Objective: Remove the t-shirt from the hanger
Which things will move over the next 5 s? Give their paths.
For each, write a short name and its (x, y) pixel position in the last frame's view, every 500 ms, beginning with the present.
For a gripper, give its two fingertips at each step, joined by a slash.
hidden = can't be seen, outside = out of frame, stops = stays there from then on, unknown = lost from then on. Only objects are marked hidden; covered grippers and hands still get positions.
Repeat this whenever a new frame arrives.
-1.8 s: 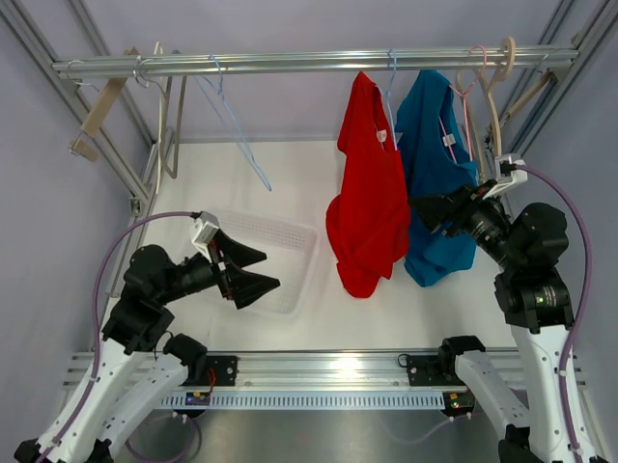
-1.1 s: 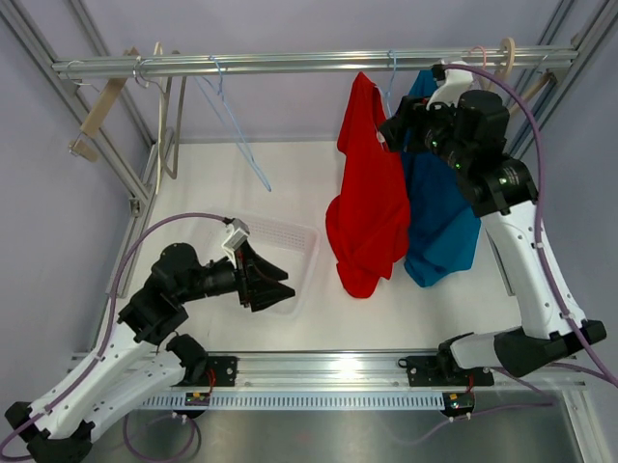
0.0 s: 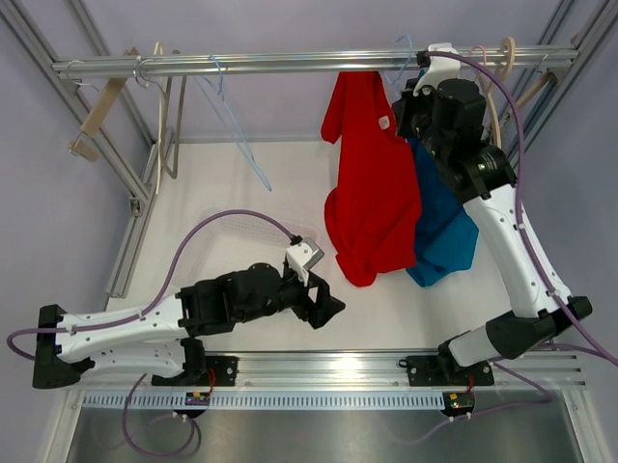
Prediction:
red t-shirt: (373, 180) (377, 196) (377, 205) (377, 206) (367, 206) (370, 218) (368, 225) (337, 179) (259, 183) (243, 177) (247, 212)
light blue wire hanger: (391, 106) (400, 134) (406, 155) (412, 149) (425, 168) (460, 215) (470, 243) (479, 260) (473, 260) (449, 258) (435, 260)
robot's left gripper: (323, 282)/(344, 304) (347, 273)/(371, 303) (394, 270)/(419, 302) (416, 292)/(416, 292) (385, 327)/(385, 327) (368, 264)/(368, 264) (339, 181)/(366, 197) (333, 118)/(333, 118) (221, 79)/(221, 79) (222, 111)/(223, 111) (215, 157)/(215, 157)
robot's right gripper: (397, 105)/(397, 105) (410, 144)/(410, 144) (409, 160)/(409, 160) (421, 159)/(421, 159) (422, 140)/(422, 140) (486, 202)/(486, 202) (481, 235)/(481, 235) (501, 251)/(501, 251) (500, 254)/(500, 254) (456, 252)/(456, 252) (451, 252)/(451, 252)

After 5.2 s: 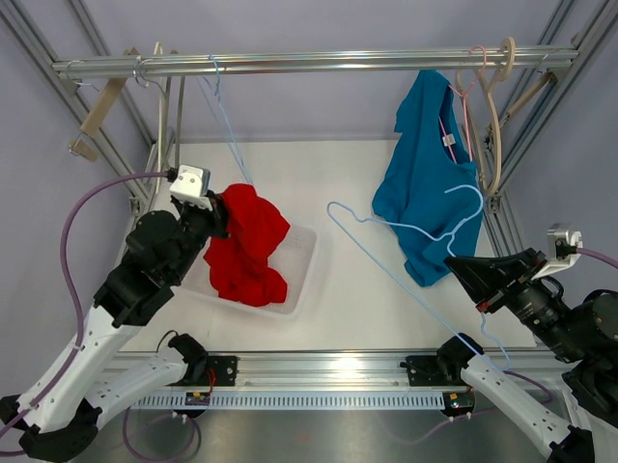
red t-shirt: (245, 246) (249, 266) (250, 260) (258, 251) stops
light blue wire hanger: (432, 260) (410, 234) (383, 181) (365, 137) (353, 123) (352, 120) (356, 123) (348, 122) (351, 117) (348, 115) (342, 118)
robot's left gripper: (230, 194)/(230, 194) (216, 245)/(235, 242) (195, 230)/(227, 226) (203, 250)/(235, 258) (207, 256)/(240, 264) (211, 259)/(245, 263) (211, 255)/(245, 251) (223, 244)/(255, 240) (247, 258)/(271, 267) (246, 267)/(268, 285) (245, 269)/(268, 287)
robot's right gripper: (447, 254)/(447, 254) (414, 225)/(414, 225) (385, 168)/(385, 168) (368, 123)/(368, 123) (350, 108)/(350, 108) (354, 110)/(354, 110) (357, 117)/(360, 117) (364, 150)/(390, 145) (446, 157)/(461, 157) (460, 141)/(475, 142) (453, 141)/(464, 142)

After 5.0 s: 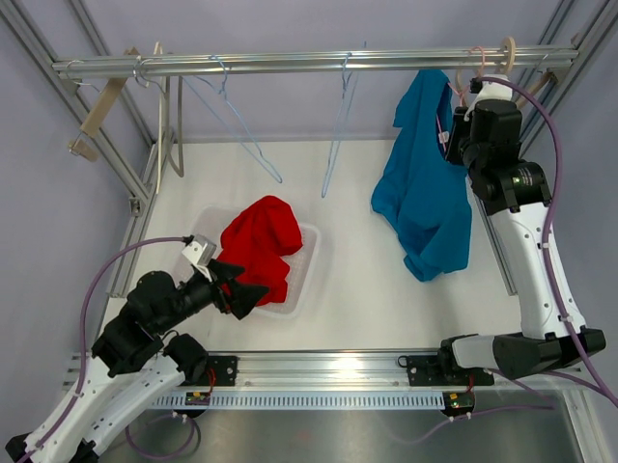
teal t-shirt: (426, 182) (426, 181) (426, 179) (425, 179) (426, 172) (427, 162) (413, 205) (409, 199) (422, 194) (424, 197) (416, 203)
pink wire hanger: (456, 115) (456, 114) (456, 114) (456, 114) (459, 112) (463, 110) (431, 169) (444, 170) (465, 167) (467, 164) (479, 202)
robot's left gripper: (245, 269)/(268, 287) (246, 269)/(270, 286) (247, 269)/(270, 286) (247, 269)/(271, 286) (248, 269)/(272, 286) (258, 261)/(280, 278) (314, 278)/(332, 309) (393, 286)/(416, 322) (426, 290)/(430, 296) (409, 323)/(409, 323) (373, 283)/(374, 284)
robot's right gripper: (453, 141)/(464, 142) (446, 143)/(456, 144) (466, 127)/(486, 130) (456, 136)/(466, 137) (453, 135)/(453, 135) (464, 133)/(464, 133) (427, 192)/(427, 192) (437, 194)/(437, 194) (456, 195)/(456, 195) (459, 174)/(459, 174) (489, 218)/(489, 218)

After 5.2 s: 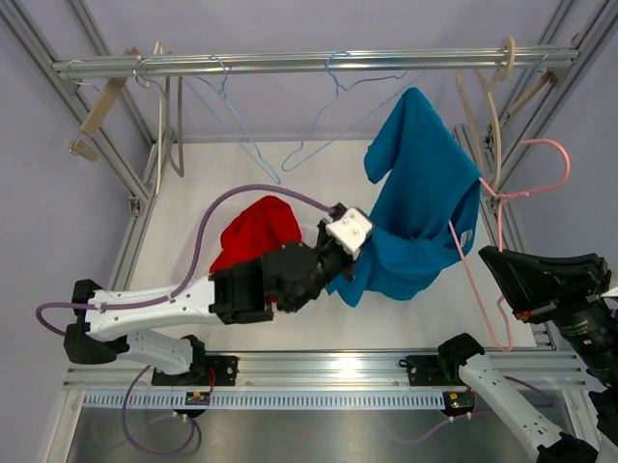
teal t-shirt: (412, 205) (392, 204) (364, 196) (285, 187) (245, 210) (250, 242) (251, 263) stops
pink wire hanger: (485, 220) (479, 240) (492, 263) (496, 266) (471, 252) (447, 236) (434, 214) (437, 170) (449, 128) (445, 120) (435, 112)
robot's left gripper: (370, 230)/(372, 232) (390, 189)/(395, 192) (350, 175)/(350, 175) (243, 112)/(243, 112) (232, 150)/(232, 150) (230, 227)/(230, 227) (223, 262)/(251, 257) (188, 243)/(221, 238) (179, 255)/(214, 260) (185, 254)/(220, 260) (187, 253)/(221, 260)
robot's right gripper: (484, 243)/(484, 243) (480, 279)/(480, 279) (497, 291)/(497, 291) (504, 293)/(504, 293) (485, 284)/(485, 284) (458, 261)/(458, 261) (435, 231)/(435, 231) (436, 189)/(436, 189) (447, 137)/(447, 137) (438, 131)/(438, 131) (429, 139)/(445, 142)

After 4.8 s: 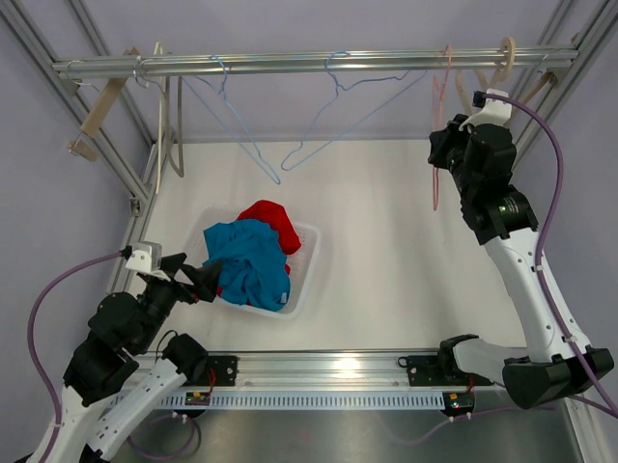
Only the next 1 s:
pink wire hanger: (439, 122) (429, 100) (440, 120)
robot's left gripper: (186, 254)/(221, 260) (190, 253)/(224, 260) (175, 251)/(208, 258)
robot's right gripper: (436, 136)/(436, 136) (431, 144)/(469, 153) (476, 229)/(509, 231)

